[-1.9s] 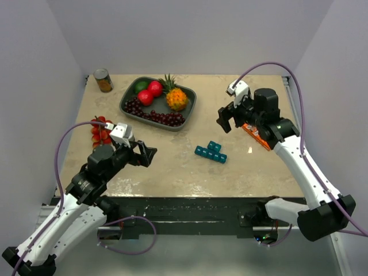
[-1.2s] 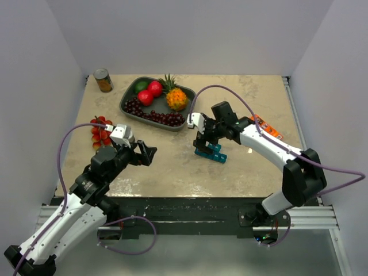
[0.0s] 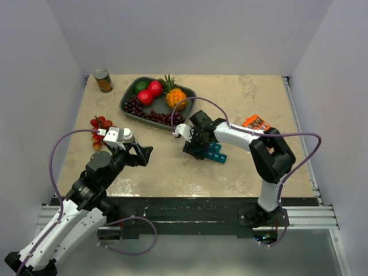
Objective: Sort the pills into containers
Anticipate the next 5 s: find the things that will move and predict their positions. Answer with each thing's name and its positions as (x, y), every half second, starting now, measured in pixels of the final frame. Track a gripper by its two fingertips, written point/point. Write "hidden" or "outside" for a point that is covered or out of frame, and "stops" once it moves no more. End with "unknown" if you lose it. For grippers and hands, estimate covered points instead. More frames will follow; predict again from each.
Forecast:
long teal pill organizer: (210, 154) (210, 155) (204, 160) (195, 164) (194, 164) (193, 163) (193, 163) (193, 163) (192, 162) (194, 165) (194, 168)
robot's left gripper: (133, 143)/(151, 146) (149, 150)/(163, 157) (176, 170)/(183, 179) (179, 176)/(187, 178) (171, 149)/(184, 160) (148, 134)/(167, 149) (144, 141)/(162, 157) (143, 140)/(161, 156) (149, 143)/(164, 160) (166, 157)/(173, 179) (174, 163)/(175, 183)
robot's right gripper: (197, 158)/(201, 144) (196, 154)/(198, 147) (189, 156)/(192, 150) (180, 158)/(185, 151) (182, 155)/(188, 137) (205, 172)/(204, 152) (206, 173)/(206, 154) (202, 179)/(202, 161) (198, 170)/(199, 159) (200, 170)/(200, 161) (201, 172)/(200, 164)

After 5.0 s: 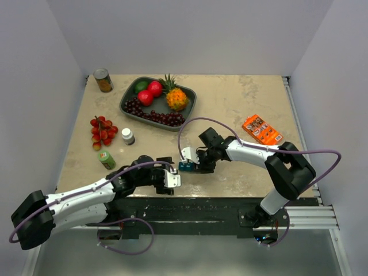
robot's left gripper: (174, 163)/(175, 184) (179, 159)/(180, 179) (182, 161)/(182, 179) (182, 161)/(183, 178) (182, 165)/(182, 175) (183, 164)/(183, 173) (183, 164)/(184, 174) (182, 164)/(184, 176) (182, 161)/(184, 176) (182, 164)/(183, 171) (182, 160)/(184, 168)

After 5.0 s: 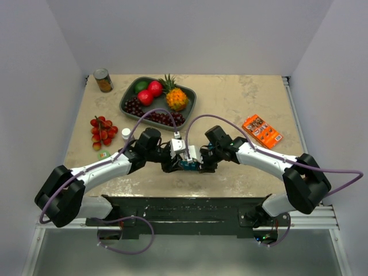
robot's left gripper: (182, 160)/(184, 168) (179, 157)/(182, 164) (176, 148)/(181, 157) (172, 152)/(178, 160) (167, 137)/(176, 147) (148, 132)/(162, 141) (141, 139)/(157, 146) (135, 138)/(152, 145) (115, 148)/(138, 146) (92, 153)/(112, 143) (98, 158)/(112, 151)
robot's right gripper: (199, 172)/(198, 163) (198, 170)/(196, 162) (199, 172)/(197, 163) (199, 172)/(197, 164) (200, 174)/(199, 166) (201, 175)/(200, 167) (201, 169)/(197, 161) (202, 162)/(194, 147) (193, 147)/(193, 126) (194, 154)/(196, 135) (196, 153)/(198, 134)

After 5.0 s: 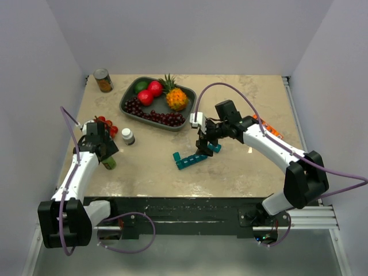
green pill bottle: (107, 160) (118, 158) (152, 164) (172, 158) (185, 151) (186, 150) (186, 150) (189, 155) (190, 157) (191, 157) (193, 155)
robot's left gripper: (98, 159)/(112, 151) (111, 156)/(121, 151) (146, 157)/(154, 158) (167, 149)/(172, 154) (180, 145)/(186, 150) (186, 141)/(192, 144) (173, 130)/(182, 137) (176, 145)/(178, 166) (185, 149)/(186, 168) (184, 151)/(187, 161) (183, 156)/(188, 153)
robot's right gripper: (196, 153)/(198, 134) (198, 154)/(199, 134) (200, 151)/(200, 130) (199, 154)/(198, 133) (197, 160)/(194, 139) (190, 159)/(189, 147) (191, 161)/(190, 150) (196, 166)/(193, 155) (197, 167)/(193, 156) (197, 167)/(194, 156) (199, 164)/(197, 153)

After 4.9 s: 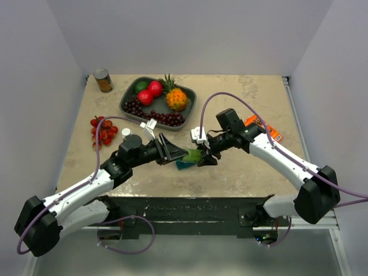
robot's left gripper: (183, 155)/(187, 153) (172, 147)/(184, 149) (178, 146)/(181, 169) (190, 148)/(190, 167) (190, 151)/(191, 162) (188, 156)/(192, 153) (182, 153)/(191, 153) (167, 150)/(175, 169) (172, 143)/(178, 165) (183, 144)/(186, 167) (190, 145)/(192, 166)

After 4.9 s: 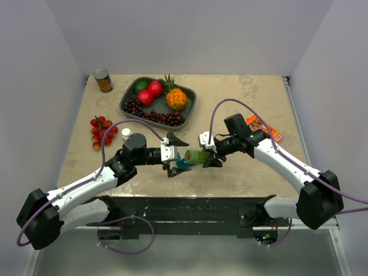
robot's left gripper: (189, 145)/(191, 168) (190, 148)/(192, 164) (190, 153)/(191, 161) (187, 154)/(192, 159) (190, 162)/(194, 155) (189, 163)/(192, 154) (193, 161)/(197, 148) (172, 157)/(181, 162) (169, 142)/(175, 165) (174, 139)/(179, 162) (174, 139)/(180, 162)

